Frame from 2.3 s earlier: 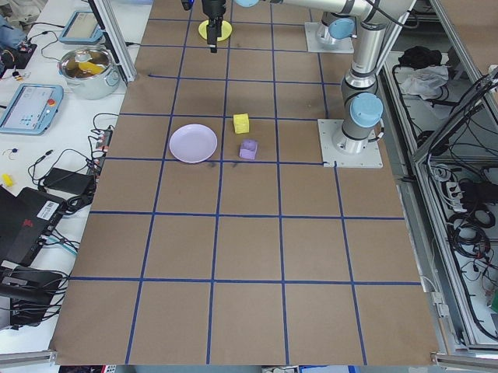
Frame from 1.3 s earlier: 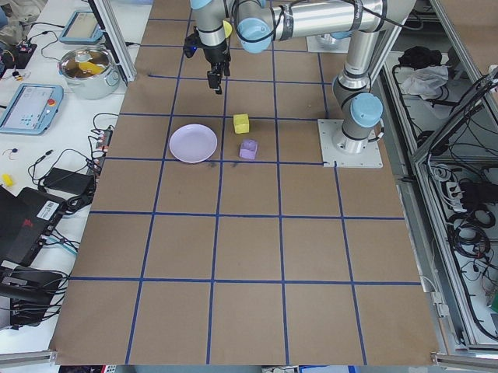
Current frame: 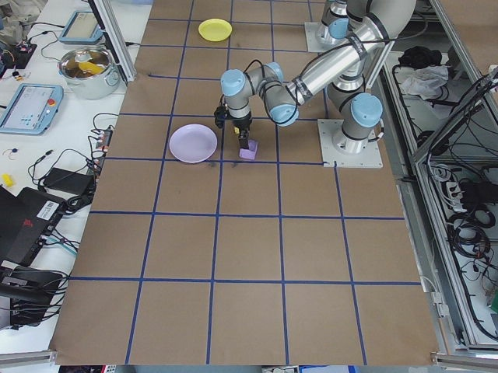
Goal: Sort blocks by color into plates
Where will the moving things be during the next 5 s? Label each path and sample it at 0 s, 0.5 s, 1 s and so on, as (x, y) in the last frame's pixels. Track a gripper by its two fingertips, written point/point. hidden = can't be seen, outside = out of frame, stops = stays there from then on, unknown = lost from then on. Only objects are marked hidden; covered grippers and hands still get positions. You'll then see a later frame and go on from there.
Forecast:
purple block: (248, 150) (248, 150) (248, 150) (240, 147) (222, 142) (205, 136) (194, 134) (190, 137) (187, 141) stops
robot's left gripper: (246, 148)/(247, 132) (246, 153)/(248, 136) (247, 153)/(247, 144) (247, 151)/(247, 147) (246, 147)/(246, 144) (212, 137)/(212, 134) (188, 136)/(188, 130) (185, 142)/(186, 128) (186, 144)/(188, 128) (194, 135)/(193, 120) (214, 118)/(211, 105)

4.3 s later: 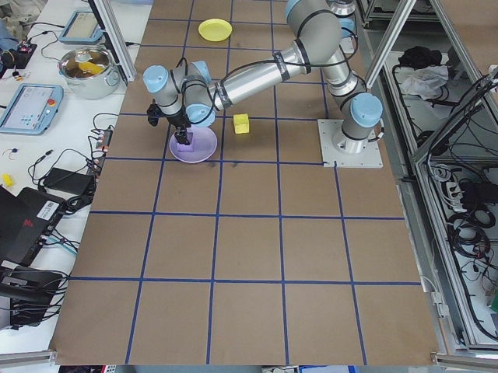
yellow block: (241, 124) (241, 124) (241, 124) (241, 124) (241, 124) (241, 124) (241, 124) (241, 124) (241, 124) (242, 116) (246, 99)
robot's left gripper: (188, 143)/(189, 127) (204, 121)/(201, 107) (222, 122)/(219, 109) (232, 128)/(228, 114) (234, 126)/(230, 113) (240, 127)/(237, 114) (241, 127)/(238, 113) (241, 127)/(238, 114) (240, 126)/(239, 123) (239, 120)/(239, 120) (241, 91)/(241, 91)

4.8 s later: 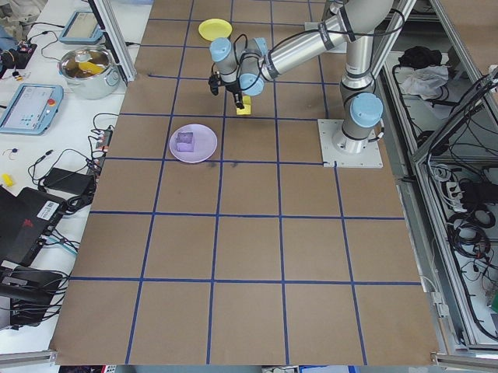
yellow block: (244, 106) (248, 91) (253, 77) (257, 67) (258, 69) stops
robot's left gripper: (241, 106)/(241, 106) (245, 73)/(245, 73) (252, 64)/(252, 64) (256, 68)/(256, 65) (256, 74)/(257, 61) (254, 71)/(255, 57) (243, 62)/(243, 47) (228, 69)/(230, 54) (222, 55)/(224, 40) (218, 50)/(220, 36) (219, 43)/(222, 28)
robot's right gripper: outside outside outside outside outside outside outside (228, 1)/outside (239, 16)/(240, 5) (248, 35)/(250, 23) (251, 52)/(252, 41)

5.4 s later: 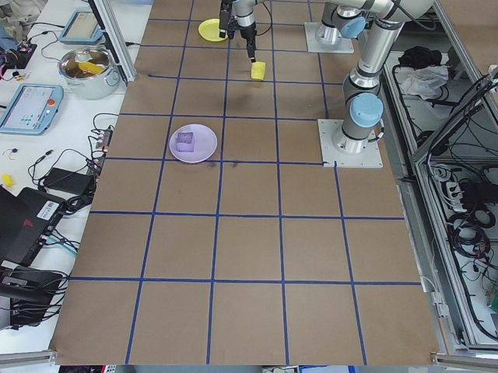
yellow block: (258, 71) (258, 71) (258, 71) (255, 66) (250, 59) (242, 51) (231, 41) (220, 31) (213, 26) stops
robot's left gripper: (222, 35)/(225, 20) (222, 30)/(226, 14) (217, 23)/(222, 7) (239, 35)/(242, 19) (243, 46)/(244, 30) (243, 44)/(244, 28) (244, 43)/(245, 27) (244, 43)/(245, 27) (244, 43)/(244, 27) (242, 43)/(243, 27) (241, 37)/(242, 21)
robot's right gripper: (254, 65)/(255, 53) (257, 71)/(257, 59) (259, 74)/(259, 66) (259, 71)/(259, 71) (252, 62)/(252, 62) (226, 29)/(226, 29) (215, 10)/(215, 10) (216, 27)/(214, 18) (216, 26)/(213, 14) (217, 6)/outside outside

